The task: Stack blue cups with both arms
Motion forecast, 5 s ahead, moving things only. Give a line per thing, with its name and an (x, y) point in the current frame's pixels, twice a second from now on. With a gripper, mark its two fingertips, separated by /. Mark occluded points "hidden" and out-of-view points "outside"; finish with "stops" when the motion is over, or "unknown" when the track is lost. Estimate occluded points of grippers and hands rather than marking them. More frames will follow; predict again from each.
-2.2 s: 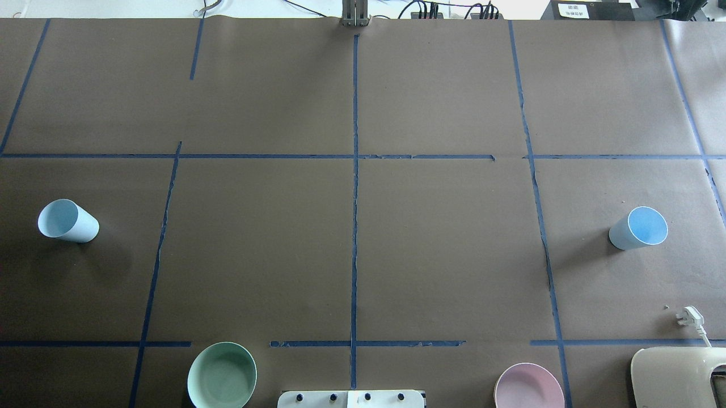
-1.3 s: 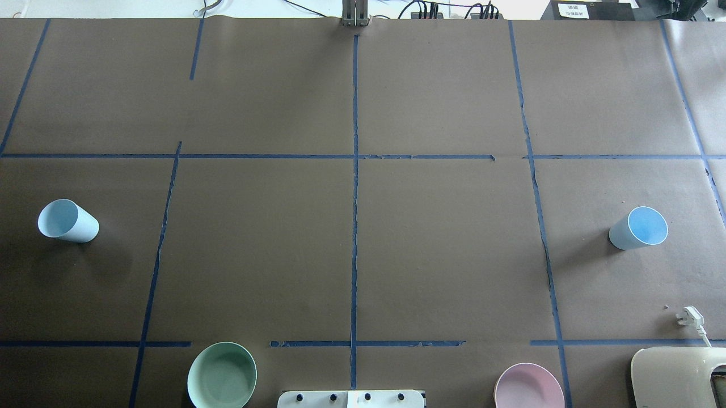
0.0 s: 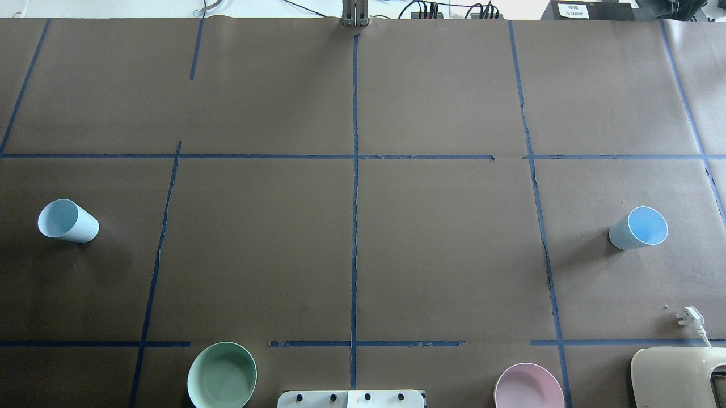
pale blue cup: (68, 221) (68, 221) (68, 221) (68, 221) (76, 219) (158, 194) (289, 193) (347, 205) (354, 225) (354, 220) (354, 219)
robot's left gripper: outside outside/(25, 214) (7, 226)/(47, 222) (23, 221)/(60, 217) (52, 227)/(69, 226) (147, 203)/(149, 203) (301, 193)/(303, 192) (335, 212)/(336, 212) (338, 228)/(340, 228) (332, 229)/(349, 229) (318, 197)/(364, 191)
robot's right gripper: outside outside (724, 157)/outside (722, 157)/outside (720, 158)/outside (719, 159)/outside (716, 159)/outside (706, 162)/outside (697, 162)/outside (695, 162)/outside (675, 173)/(711, 169)

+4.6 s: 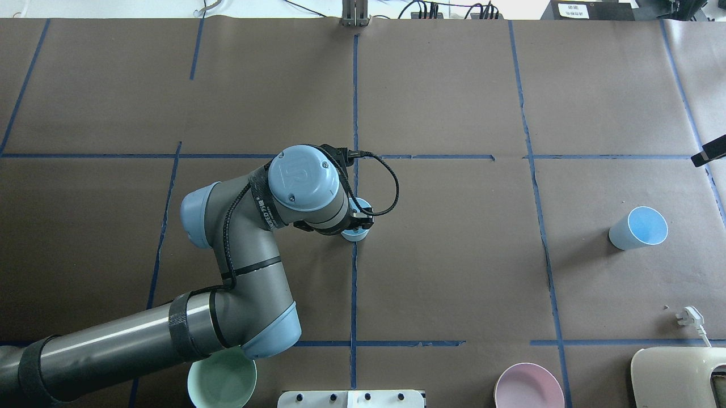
blue cup: (639, 228) (639, 228) (639, 228) (639, 228) (639, 228) (641, 229) (604, 209) (519, 178) (406, 170) (359, 190) (357, 202)
robot's left gripper: (330, 227)/(354, 226) (316, 191)/(362, 185) (305, 182)/(350, 174) (303, 180)/(348, 173) (304, 179)/(350, 172) (303, 172)/(349, 164) (250, 111)/(295, 94) (136, 101)/(177, 87) (107, 103)/(148, 91) stops
robot's right gripper: (694, 162)/outside (668, 178)/(703, 176) (660, 221)/(695, 221) (655, 232)/(690, 231) (648, 230)/(682, 230) (650, 232)/(665, 233) (638, 223)/(639, 223) (534, 184)/(535, 184) (410, 177)/(412, 177) (372, 198)/(374, 198) (371, 208)/(373, 209)

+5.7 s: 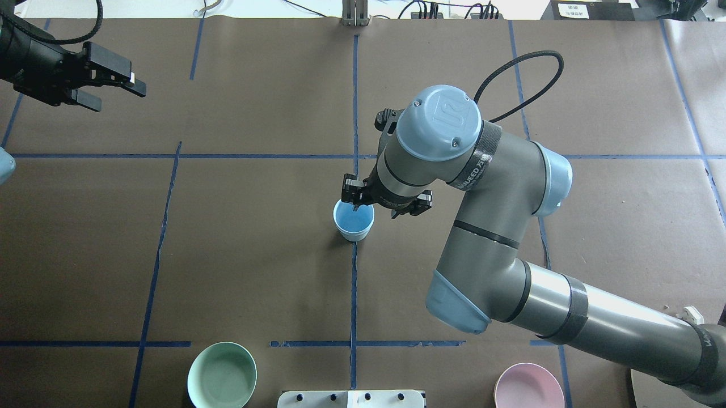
robot's left gripper: (102, 106)/(143, 93) (61, 117)/(102, 111) outside outside outside outside outside outside outside outside outside
robot's right gripper: (358, 204)/(393, 211) (440, 148)/(487, 159) (587, 140)/(632, 142) (717, 163)/outside outside outside outside outside outside outside outside

